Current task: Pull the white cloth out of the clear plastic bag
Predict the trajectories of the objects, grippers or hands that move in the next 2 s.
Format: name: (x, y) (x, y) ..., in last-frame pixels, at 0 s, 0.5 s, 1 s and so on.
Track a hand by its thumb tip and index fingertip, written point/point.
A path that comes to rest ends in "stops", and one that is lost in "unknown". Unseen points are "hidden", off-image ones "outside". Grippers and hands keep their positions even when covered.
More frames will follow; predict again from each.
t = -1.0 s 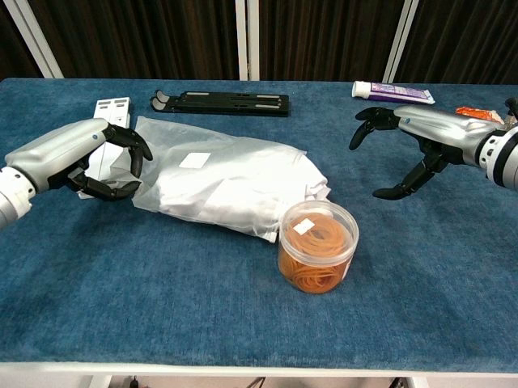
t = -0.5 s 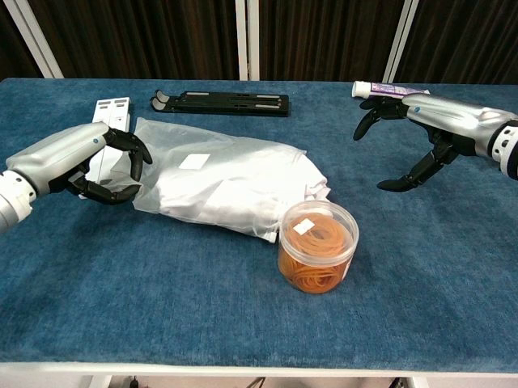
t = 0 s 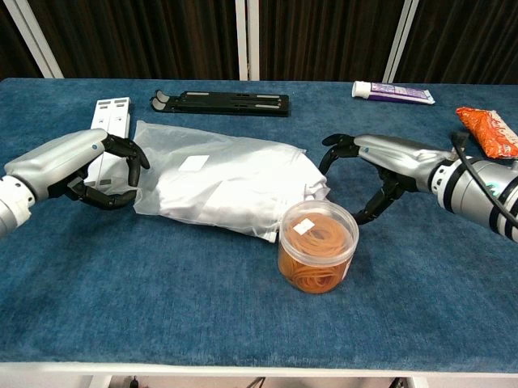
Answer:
white cloth: (242, 189) (239, 187) (237, 173) (271, 127) (338, 123)
clear plastic bag: (215, 179) (213, 177) (209, 169) (171, 148) (150, 153)
left robot hand: (135, 193)/(133, 186) (134, 195)/(132, 188) (126, 188)/(124, 180) (92, 172)/(90, 163) (52, 164)/(50, 154)
right robot hand: (349, 221)/(321, 174) (330, 211)/(304, 161) (310, 179)/(296, 134) (334, 115)/(331, 73) (391, 95)/(387, 59)

